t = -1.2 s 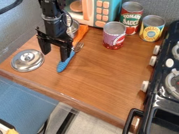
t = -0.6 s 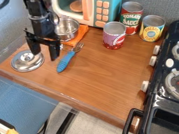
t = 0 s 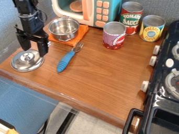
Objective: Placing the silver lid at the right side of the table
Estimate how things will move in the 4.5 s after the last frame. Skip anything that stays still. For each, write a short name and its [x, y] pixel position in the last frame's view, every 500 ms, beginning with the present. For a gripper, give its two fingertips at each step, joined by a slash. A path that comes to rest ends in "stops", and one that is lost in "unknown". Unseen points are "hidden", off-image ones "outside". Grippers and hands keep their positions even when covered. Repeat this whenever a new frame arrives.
silver pot lid: [27, 60] [27, 60] [27, 60] [27, 60] [41, 63] [58, 66] [75, 70] [90, 86] [98, 90] [97, 92]
black robot gripper: [27, 50]/[43, 56] [22, 51]/[37, 57] [19, 54]/[34, 59] [22, 55]/[31, 59] [37, 58]/[44, 62] [54, 61]/[61, 65] [71, 64]/[78, 69] [87, 80]/[94, 85] [95, 84]/[101, 89] [87, 80]/[100, 91]

